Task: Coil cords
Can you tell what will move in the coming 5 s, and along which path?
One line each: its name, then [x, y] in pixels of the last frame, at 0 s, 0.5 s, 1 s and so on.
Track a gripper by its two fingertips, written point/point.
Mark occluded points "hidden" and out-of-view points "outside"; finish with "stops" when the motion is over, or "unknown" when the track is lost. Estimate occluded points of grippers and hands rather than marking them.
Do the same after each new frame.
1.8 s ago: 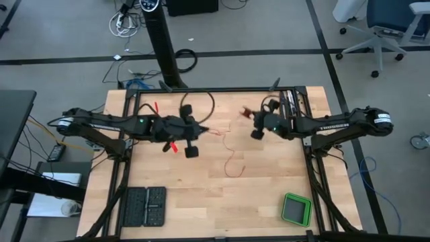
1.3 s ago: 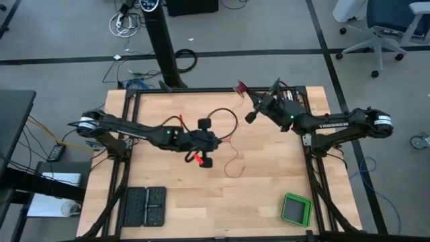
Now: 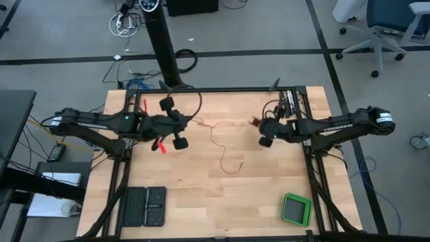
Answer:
red wire spool: [255, 122] [255, 92] [262, 68] [245, 123] [257, 141] [266, 115] [267, 83] [263, 73] [253, 131] [255, 144] [262, 129]
thin red wire: [222, 138] [227, 136] [232, 133] [224, 140] [214, 133] [218, 127] [225, 128] [226, 125] [214, 132] [213, 131] [217, 123]
robot's left gripper: [192, 118]/[192, 118] [200, 138]/[200, 138] [205, 145]/[205, 145] [190, 114]/[190, 114] [179, 103]/[179, 103] [188, 110]/[188, 110] [196, 130]/[196, 130] [198, 133]/[198, 133] [180, 99]/[180, 99] [188, 91]/[188, 91] [195, 92]/[195, 92]
robot's right gripper: [262, 120]/[262, 120] [262, 92]/[262, 92] [268, 73]/[268, 73] [251, 122]/[251, 122] [262, 137]/[262, 137] [274, 113]/[274, 113] [274, 77]/[274, 77] [265, 73]/[265, 73] [248, 139]/[248, 139] [264, 143]/[264, 143] [269, 131]/[269, 131]

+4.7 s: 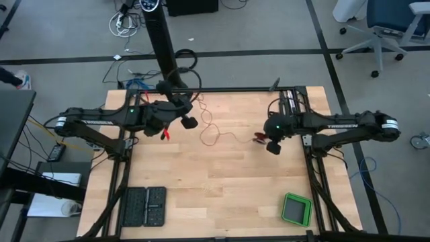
red wire spool: [259, 138] [263, 123] [259, 104] [257, 76] [252, 74] [245, 87] [235, 108] [226, 128] [225, 135] [224, 135] [222, 130]
thin red wire: [215, 128] [218, 119] [222, 126] [224, 136] [223, 141] [221, 143] [219, 147] [217, 150] stops
robot's left gripper: [193, 92]/[193, 92] [199, 96]/[199, 96] [207, 114]/[207, 114] [211, 133]/[211, 133] [213, 136]/[213, 136] [207, 119]/[209, 125] [208, 116]/[210, 122] [212, 122]/[213, 128] [216, 125]/[217, 131] [219, 127]/[219, 131] [217, 127]/[218, 127]
robot's right gripper: [265, 136]/[265, 136] [271, 124]/[271, 124] [264, 105]/[264, 105] [264, 77]/[264, 77] [260, 74]/[260, 74] [254, 83]/[254, 83] [242, 103]/[242, 103] [230, 127]/[230, 127] [228, 129]/[228, 129] [226, 131]/[226, 131] [230, 124]/[231, 121]

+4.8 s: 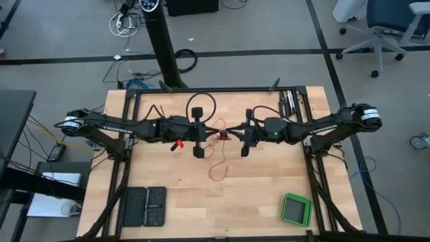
red wire spool: [223, 135] [220, 121] [219, 112] [219, 108] [220, 106] [220, 106] [218, 105] [210, 106] [207, 112] [217, 103] [202, 90]
thin red wire: [216, 151] [215, 150] [215, 148] [215, 147] [215, 147] [215, 147] [214, 148] [214, 152] [224, 148] [228, 149] [226, 153]
robot's left gripper: [219, 130]/[219, 130] [214, 119]/[214, 119] [211, 110]/[211, 110] [212, 108]/[212, 108] [213, 107]/[213, 107] [214, 106]/[214, 106] [212, 103]/[212, 103] [203, 105]/[203, 105] [200, 111]/[200, 111] [212, 100]/[212, 100] [192, 86]/[192, 86]
robot's right gripper: [226, 130]/[226, 129] [237, 124]/[238, 120] [224, 131]/[226, 123] [217, 133]/[218, 126] [216, 135]/[218, 129] [217, 130]/[217, 128] [216, 139]/[216, 139] [215, 149]/[215, 149] [243, 119]/[243, 119] [242, 129]/[242, 129] [235, 163]/[235, 163]

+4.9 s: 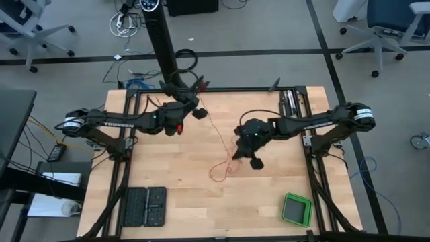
red wire spool: [202, 85] [203, 110] [216, 117] [222, 112] [205, 108] [198, 112] [220, 138] [203, 115] [189, 99] [207, 120] [222, 125]
thin red wire: [225, 154] [230, 147] [232, 147] [231, 149] [232, 148] [233, 148] [234, 155] [234, 161] [234, 161] [237, 144] [233, 153]
robot's left gripper: [194, 86]/[194, 86] [190, 102]/[190, 102] [213, 128]/[213, 128] [215, 97]/[215, 97] [189, 91]/[189, 91] [193, 113]/[193, 113] [222, 132]/[222, 132] [197, 95]/[197, 95] [184, 99]/[184, 99] [204, 128]/[204, 128] [221, 138]/[221, 138]
robot's right gripper: [233, 160]/[233, 160] [243, 136]/[243, 136] [258, 105]/[259, 105] [237, 141]/[237, 141] [245, 165]/[245, 165] [262, 108]/[262, 108] [254, 126]/[254, 126] [248, 178]/[248, 178] [262, 172]/[262, 172] [274, 102]/[274, 102] [254, 125]/[254, 125]

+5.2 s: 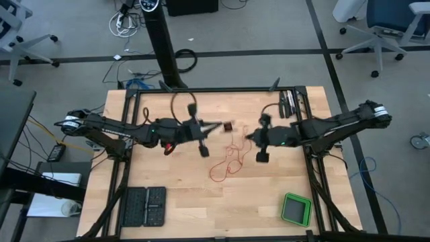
red wire spool: [228, 126] [200, 84] [188, 91] [189, 110] [190, 129] [200, 124] [212, 114] [224, 103] [221, 107] [210, 122] hidden
thin red wire: [231, 157] [227, 161] [230, 160] [237, 151] [244, 143] [242, 144] [238, 147] [234, 150] [235, 149] [238, 145] [240, 139]
robot's left gripper: [222, 122]/[222, 122] [193, 85]/[193, 85] [184, 91]/[184, 91] [189, 107]/[189, 107] [193, 129]/[193, 129] [188, 132]/[188, 132] [219, 103]/[219, 103] [219, 101]/[219, 101] [218, 103]/[218, 103] [200, 122]/[200, 122] [184, 121]/[184, 121]
robot's right gripper: [245, 138]/[245, 138] [248, 181]/[248, 181] [265, 176]/[265, 176] [278, 97]/[278, 97] [292, 87]/[292, 87] [276, 98]/[277, 97] [255, 133]/[255, 133] [247, 153]/[247, 152] [248, 147]/[248, 147] [265, 105]/[265, 105] [258, 98]/[258, 98]

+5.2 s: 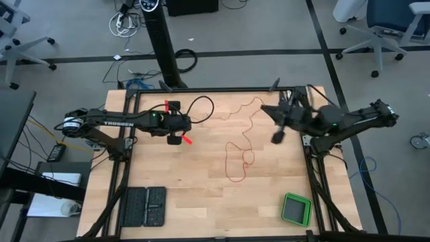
red wire spool: hidden hidden hidden hidden hidden [193, 65] [203, 62] [207, 69] [208, 81] [206, 94] [204, 102]
thin red wire: [240, 138] [247, 148] [250, 154] [253, 161] [252, 167] [246, 170] [243, 170] [244, 168] [242, 164] [240, 156] [239, 152]
robot's left gripper: [181, 119]/[181, 119] [178, 112]/[178, 112] [175, 103]/[175, 103] [171, 95]/[171, 95] [177, 82]/[177, 82] [188, 64]/[188, 64] [204, 68]/[204, 68] [202, 73]/[202, 73] [207, 78]/[207, 78] [209, 91]/[209, 91] [197, 112]/[197, 112]
robot's right gripper: [262, 107]/[262, 107] [296, 145]/[296, 145] [310, 175]/[309, 175] [320, 197]/[320, 197] [304, 214]/[304, 214] [277, 214]/[276, 214] [262, 202]/[262, 202] [272, 202]/[271, 202] [254, 182]/[254, 181] [253, 140]/[253, 140] [265, 118]/[265, 118]

